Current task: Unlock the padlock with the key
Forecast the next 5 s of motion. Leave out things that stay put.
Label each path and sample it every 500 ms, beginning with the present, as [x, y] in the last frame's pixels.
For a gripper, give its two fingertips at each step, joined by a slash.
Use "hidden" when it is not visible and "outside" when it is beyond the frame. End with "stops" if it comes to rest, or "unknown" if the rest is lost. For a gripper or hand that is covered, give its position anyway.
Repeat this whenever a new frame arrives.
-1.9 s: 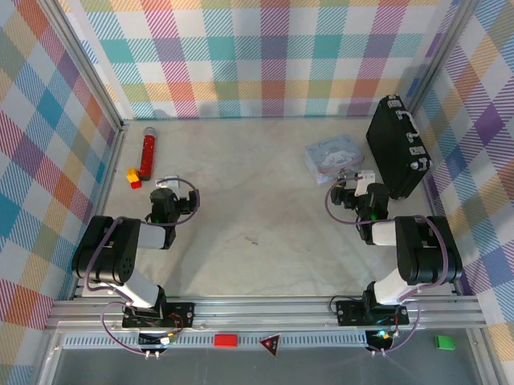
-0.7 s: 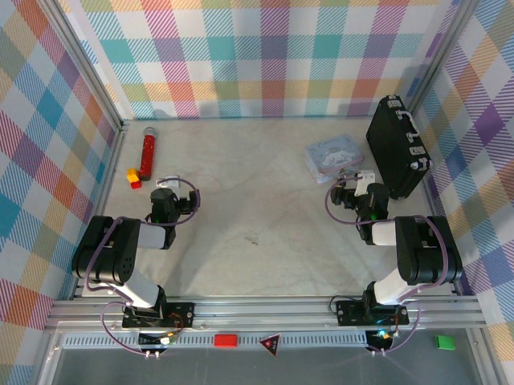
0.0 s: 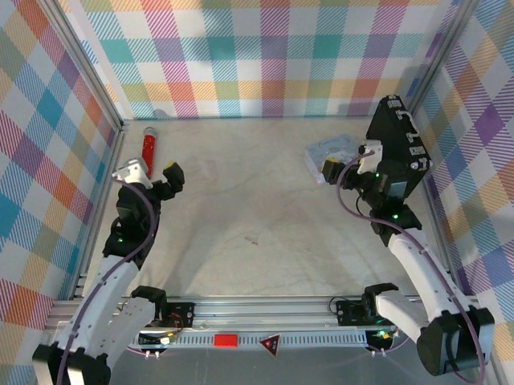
small metal key: [251, 241] [251, 241] [251, 241] hidden hidden hidden hidden hidden hidden [233, 225] [230, 227]
robot's left gripper: [143, 174]/[172, 164] [161, 212]/[185, 198] [194, 239]/[219, 231] [191, 242]/[214, 232] [190, 243]/[212, 232] [190, 242]/[212, 232] [190, 243]/[212, 231] [197, 235]/[217, 225] [218, 223]/[230, 219] [222, 218]/[231, 216] [225, 218]/[230, 217]
robot's right gripper: [328, 160]/[355, 158] [317, 193]/[341, 196] [270, 243]/[291, 237] [250, 245]/[264, 240] [248, 247]/[259, 242] [253, 246]/[259, 242] [255, 243]/[255, 243] [246, 233]/[246, 233] [238, 225]/[238, 225] [235, 230]/[235, 230] [232, 233]/[232, 233]

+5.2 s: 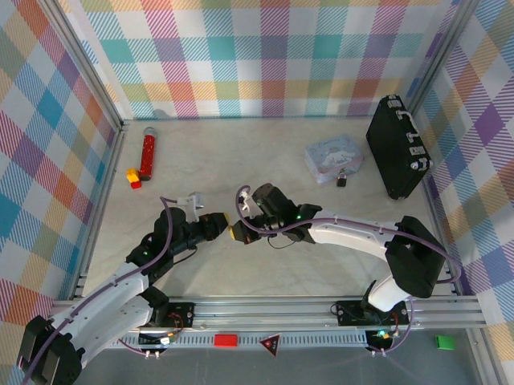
small metal key: [229, 227] [228, 221] [232, 210] [236, 203] [237, 200] [239, 200] [250, 197] [267, 192] hidden [366, 199] [362, 205]
robot's left gripper: [226, 217]/[229, 216] [226, 212]/[226, 212] [226, 203]/[226, 203] [234, 194]/[234, 194] [237, 192]/[237, 192] [237, 191]/[237, 191] [237, 192]/[237, 191] [234, 190]/[244, 184] [290, 200]/[307, 198] [329, 196]/[345, 197] [330, 185]/[346, 185]
robot's right gripper: [232, 234]/[232, 234] [232, 228]/[236, 227] [242, 203]/[248, 206] [236, 201]/[241, 204] [236, 202]/[239, 204] [241, 201]/[242, 202] [243, 202]/[243, 202] [271, 195]/[271, 195] [343, 197]/[343, 197] [368, 203]/[368, 203] [364, 209]/[364, 209]

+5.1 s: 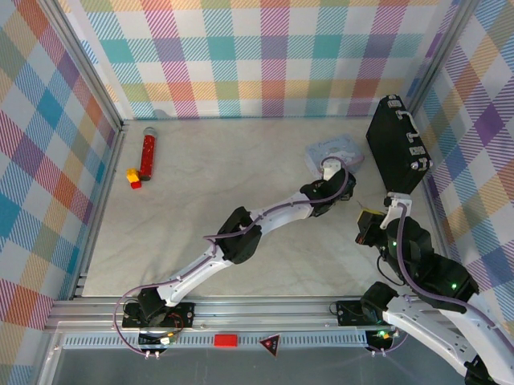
small metal key: [361, 206] [357, 210] [353, 211] [337, 211] [314, 213] [310, 215] [306, 217] [306, 219] [307, 221] [304, 224] [301, 228]
translucent blue plastic box: [334, 159] [333, 159] [324, 161] [295, 173] [259, 189] [259, 196] [259, 202] stops
robot's left gripper: [331, 184]/[346, 184] [334, 180]/[344, 179] [327, 182]/[331, 182] [281, 194]/[284, 194] [253, 220]/[255, 219] [255, 234]/[266, 231] [258, 229]/[276, 227] [249, 237]/[269, 235] [251, 232]/[265, 231] [260, 228]/[267, 228] [260, 229]/[263, 229]
robot's right gripper: [363, 210]/[363, 210] [358, 214]/[358, 214] [356, 216]/[356, 216] [340, 216]/[340, 216] [313, 218]/[313, 218] [309, 219]/[309, 219] [308, 221]/[308, 221] [309, 223]/[309, 223] [309, 224]/[309, 224] [307, 224]/[307, 224] [302, 229]/[302, 229]

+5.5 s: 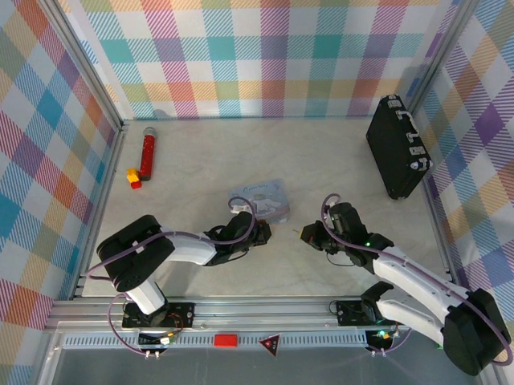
small metal key: [298, 232] [291, 228] [284, 223] [280, 220] stops
translucent blue plastic box: [259, 203] [258, 197] [257, 192] [259, 190] stops
robot's left gripper: [266, 228]/[268, 228] [265, 219]/[267, 218] [265, 210]/[266, 209] [267, 211]/[268, 210] stops
robot's right gripper: [301, 235]/[301, 235] [293, 232]/[293, 232] [286, 223]/[286, 223] [283, 221]/[283, 221] [281, 223]/[281, 223] [282, 221]/[282, 221] stops

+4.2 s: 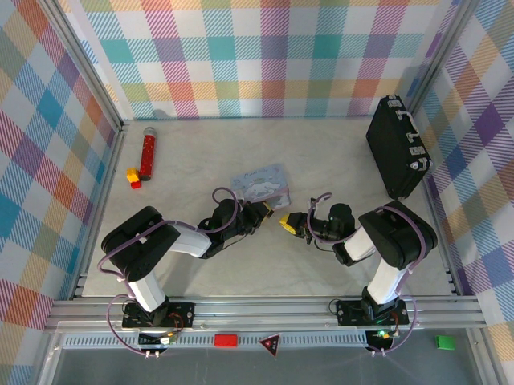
small metal key: [277, 218] [277, 218] [277, 217] [277, 216] [276, 214] [276, 212] [275, 210] [274, 207] [274, 208] [277, 207] [280, 207]
small black padlock: [270, 210] [271, 209] [271, 209] [271, 208] [270, 207] [269, 206] [268, 203] [268, 201] [269, 201] [271, 200] [274, 199]
robot's left gripper: [268, 209]/[269, 208] [269, 209]/[270, 207] [269, 208]/[270, 206] [269, 209]/[270, 207] [269, 209]/[270, 207] [269, 207]/[270, 205] [269, 205]/[269, 203] [268, 201]/[269, 199] [269, 201]/[269, 199] [271, 202]/[271, 200] [274, 200]/[275, 199]
robot's right gripper: [282, 220]/[282, 220] [282, 221]/[282, 221] [282, 219]/[282, 219] [281, 217]/[281, 217] [280, 217]/[280, 217] [279, 215]/[279, 215] [278, 213]/[278, 213] [277, 209]/[277, 209] [276, 211]/[276, 211] [279, 211]/[279, 211] [283, 209]/[283, 209]

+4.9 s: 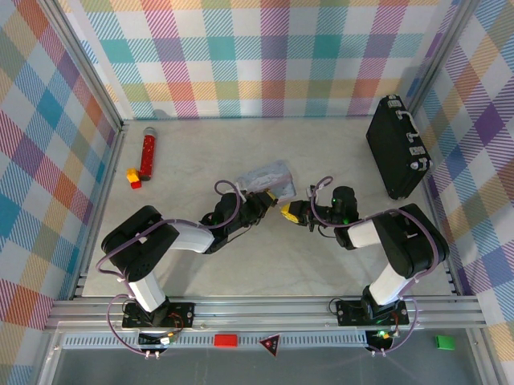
small metal key: [279, 207] [281, 207] [281, 207] [281, 205] [282, 204] [283, 200] [283, 200] [281, 202] [279, 207] [277, 211] [275, 219]
small black padlock: [274, 199] [275, 199] [276, 199] [276, 198] [275, 197] [276, 195] [275, 196] [275, 198] [273, 201] [273, 206] [271, 212]
translucent blue plastic box: [266, 184] [267, 184] [268, 184] [268, 184] [267, 183] [267, 183] [266, 183] [264, 184] [263, 185] [266, 189] [268, 195]
robot's left gripper: [274, 200]/[275, 198] [275, 200]/[276, 199] [276, 200]/[278, 199] [276, 199]/[277, 198] [276, 198]/[277, 197] [277, 197]/[278, 196] [275, 197]/[276, 195] [275, 200]/[276, 198] [274, 203]/[274, 202] [274, 206]/[275, 205] [273, 213]/[274, 211]
robot's right gripper: [283, 209]/[283, 209] [285, 209]/[285, 209] [285, 209]/[285, 209] [284, 207]/[284, 207] [284, 206]/[284, 206] [287, 199]/[287, 199] [285, 199]/[285, 199] [284, 203]/[284, 203] [282, 209]/[282, 209] [278, 212]/[278, 212] [277, 216]/[285, 221]

